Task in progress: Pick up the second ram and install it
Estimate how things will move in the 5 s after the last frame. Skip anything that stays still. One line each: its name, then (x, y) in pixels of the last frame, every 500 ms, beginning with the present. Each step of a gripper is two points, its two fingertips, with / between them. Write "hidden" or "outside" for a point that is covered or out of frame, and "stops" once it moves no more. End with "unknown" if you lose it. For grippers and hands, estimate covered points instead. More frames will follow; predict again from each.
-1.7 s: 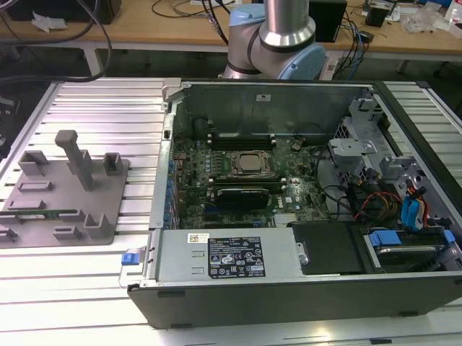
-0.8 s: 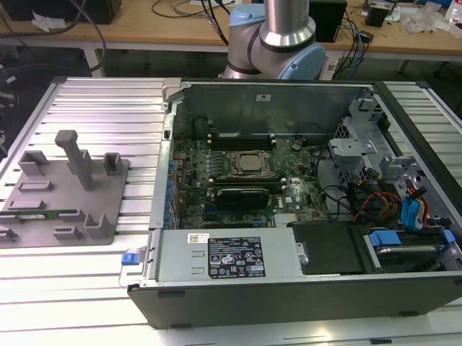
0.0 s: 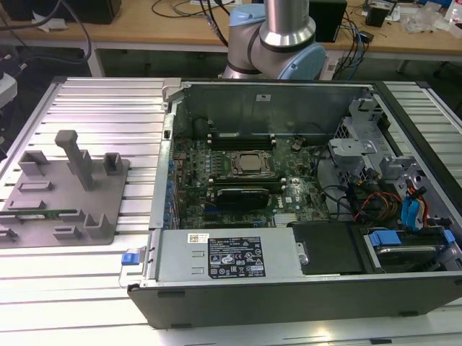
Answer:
gripper: (1, 168)/(1, 168) outside outside (1, 175)/(1, 175) (2, 177)/(2, 177) (2, 183)/(2, 183) (5, 189)/(5, 189) (13, 196)/(13, 196) (16, 203)/(16, 203) (19, 209)/(19, 209) (22, 214)/(22, 214)

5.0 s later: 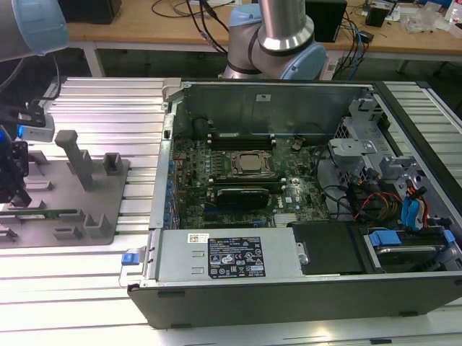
green RAM stick: (40, 214) (40, 214) (40, 214) (40, 214) (40, 214) (40, 214) (40, 214) (40, 214) (39, 212) (37, 209) (35, 206)
gripper: (22, 214)/(22, 214) (25, 217)/(25, 217) (26, 217)/(26, 217) (29, 213)/(24, 222) (30, 215)/(27, 224) (32, 218)/(28, 226) (32, 218)/(29, 227) (31, 220)/(30, 224) (30, 222)/(30, 222) (29, 220)/(29, 220) (27, 218)/(27, 218)

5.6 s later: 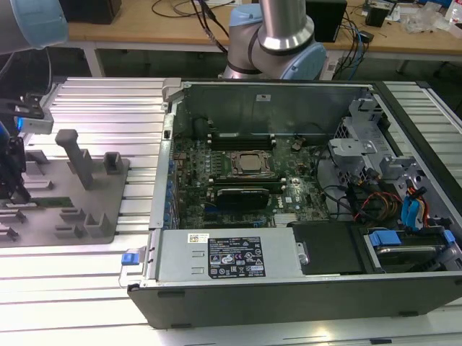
green RAM stick: (32, 203) (26, 194) (20, 185) (13, 175) (7, 168) (3, 160) (2, 150) (1, 140) (0, 130) (0, 124) (0, 123)
gripper: (23, 213)/(23, 213) (16, 204)/(16, 204) (10, 195)/(10, 195) (3, 186)/(3, 186) outside outside outside outside outside outside outside

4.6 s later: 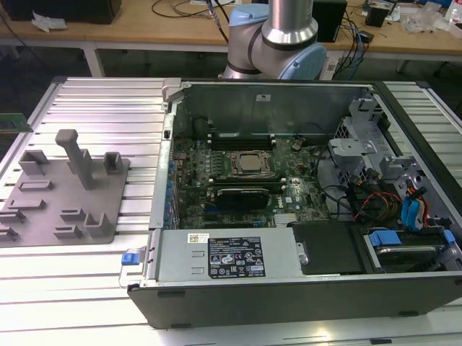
green RAM stick: (0, 123) (0, 123) (0, 123) (0, 124) (0, 124) (0, 124) (0, 124) (0, 125) (5, 125) (18, 125) (31, 125)
gripper: outside outside outside outside outside outside outside outside outside outside (22, 132)/(22, 132)

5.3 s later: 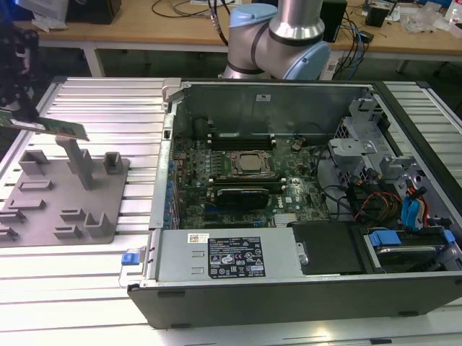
green RAM stick: (38, 125) (83, 125) (120, 125) (150, 125) (173, 125) (191, 126) (209, 128) (226, 129) (243, 130) (250, 131) (253, 134)
gripper: (33, 132)/(33, 132) (70, 131)/(70, 131) (107, 131)/(107, 131) (137, 131)/(137, 131) (164, 131)/(164, 131) (185, 132)/(185, 132) (212, 133)/(212, 133) (232, 133)/(232, 133) (239, 136)/(239, 136) (243, 137)/(243, 137) (246, 138)/(246, 138)

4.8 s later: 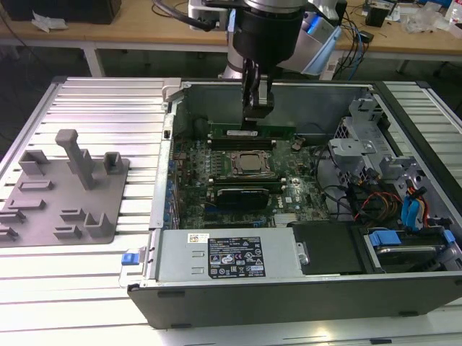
green RAM stick: (253, 132) (253, 138) (254, 142) (255, 144) (256, 146) (256, 147) (255, 148) (255, 149) (255, 150) stops
gripper: (245, 138)/(245, 138) (246, 140)/(246, 140) (245, 148)/(245, 148) (249, 149)/(249, 149) (248, 152)/(248, 152) (247, 156)/(247, 156) stops

